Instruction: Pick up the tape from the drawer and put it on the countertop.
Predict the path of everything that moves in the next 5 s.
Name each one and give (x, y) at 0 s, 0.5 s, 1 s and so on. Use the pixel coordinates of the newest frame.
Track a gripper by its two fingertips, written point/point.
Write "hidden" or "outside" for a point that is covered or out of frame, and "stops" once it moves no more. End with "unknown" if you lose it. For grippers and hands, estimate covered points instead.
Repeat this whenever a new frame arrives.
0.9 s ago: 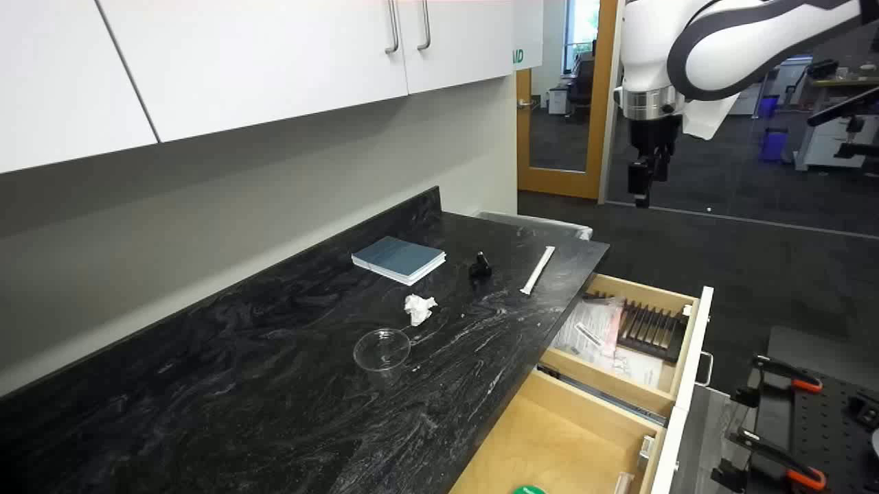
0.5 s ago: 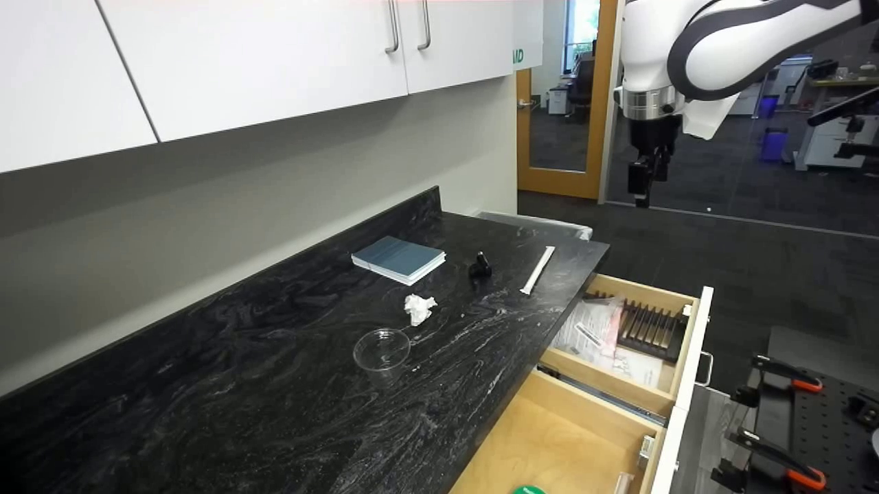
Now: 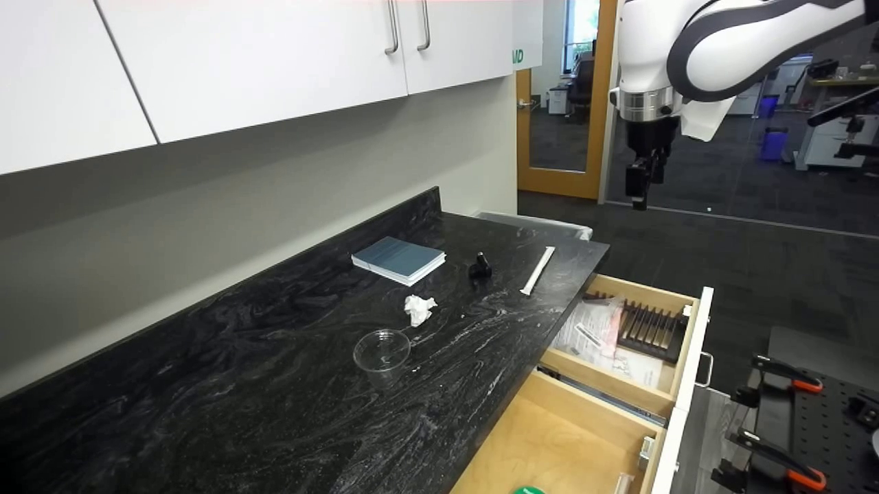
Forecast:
gripper: (654, 183)/(639, 208) (633, 226)/(621, 262) (641, 256)/(633, 301) (620, 306)/(612, 351) (603, 433)/(595, 490) (577, 464)/outside (549, 476)/outside (543, 471)/outside (545, 474)/outside (542, 477)/outside (539, 477)/outside

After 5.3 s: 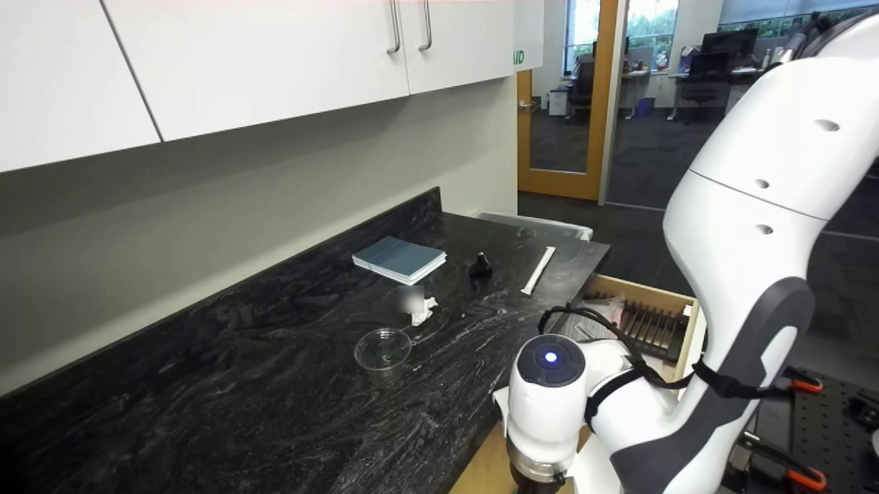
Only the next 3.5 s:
green and clear tape dispenser: hidden hidden (511, 481) (496, 456) (478, 440) (445, 443) (411, 445) (380, 447)
gripper: (537, 479)/outside (533, 485)/outside (519, 471)/outside (501, 419)/(479, 461) (485, 412)/(459, 451) (426, 423)/(392, 459) (398, 415)/(357, 450) (398, 403)/(351, 439)

